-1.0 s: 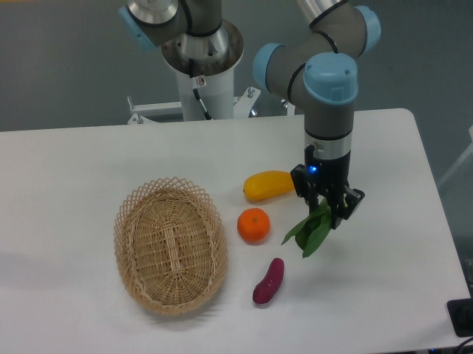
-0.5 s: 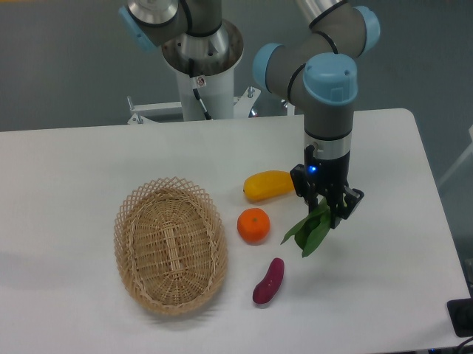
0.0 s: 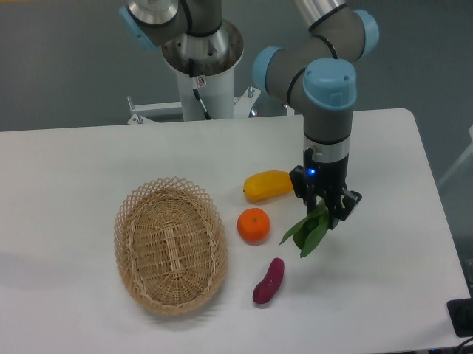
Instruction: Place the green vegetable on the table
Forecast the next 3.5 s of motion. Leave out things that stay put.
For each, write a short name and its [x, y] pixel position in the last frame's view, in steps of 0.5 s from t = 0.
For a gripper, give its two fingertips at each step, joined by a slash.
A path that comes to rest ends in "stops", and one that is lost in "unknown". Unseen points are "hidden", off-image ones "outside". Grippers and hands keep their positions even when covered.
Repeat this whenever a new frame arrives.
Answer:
green bok choy: [312, 225] [325, 226] [329, 220] [326, 221] [326, 224] stops
gripper: [334, 225]/[313, 213] [345, 228]/[327, 215] [348, 221]/[333, 207] [347, 223]/[324, 201] [355, 222]/[328, 197] [379, 217]/[346, 194] [406, 191]/[369, 167] [429, 156]/[396, 130]

